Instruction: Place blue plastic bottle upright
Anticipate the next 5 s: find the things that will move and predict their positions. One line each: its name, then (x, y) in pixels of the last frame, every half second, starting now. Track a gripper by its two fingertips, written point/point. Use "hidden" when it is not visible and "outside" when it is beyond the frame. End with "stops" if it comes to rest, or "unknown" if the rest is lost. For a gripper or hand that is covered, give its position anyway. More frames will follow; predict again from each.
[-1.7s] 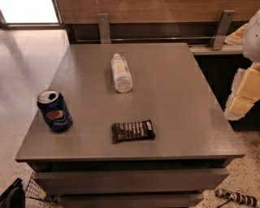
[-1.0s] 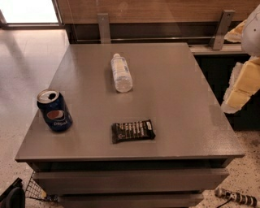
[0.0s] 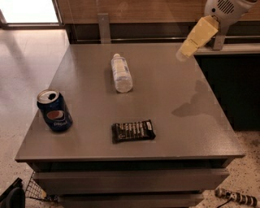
robot gripper with yellow fingers: (180, 58)/(210, 36) (156, 47)/(199, 30) (141, 41)/(191, 29) (134, 40)/(187, 30) (126, 43)/(178, 33) (113, 49)/(164, 41) (100, 58)/(149, 53) (99, 60)/(148, 59) (100, 63)/(149, 63) (101, 68)/(147, 67) (102, 74)/(145, 72)

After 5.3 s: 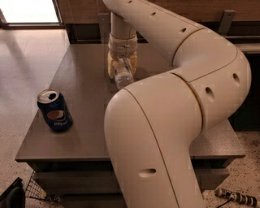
clear plastic bottle with blue label: (123, 73) (121, 73) (120, 72) (121, 68) (126, 53) (127, 44) (128, 35) (129, 32) (131, 34) (133, 37) (134, 41)
robot gripper with yellow fingers: (112, 77)/(134, 75) (110, 77)/(131, 74) (109, 78)/(130, 74) (110, 73)/(131, 68) (114, 58)/(135, 53) (116, 49)/(136, 44) (118, 41)/(136, 37) (121, 38)/(135, 32) (124, 42)/(135, 34) (127, 45)/(135, 36) (127, 51)/(134, 40)

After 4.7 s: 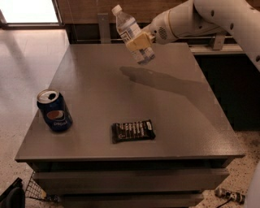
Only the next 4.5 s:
clear plastic bottle with blue label: (134, 37) (133, 43) (130, 48) (129, 49) (131, 50) (133, 52) stops
robot gripper with yellow fingers: (128, 47)/(135, 36) (127, 53)/(133, 42) (125, 56)/(130, 46) (124, 58)/(129, 47) (126, 60)/(131, 49) (128, 62)/(133, 51) (129, 63)/(134, 51) (129, 63)/(134, 51) (129, 63)/(134, 51) (128, 68)/(134, 50)

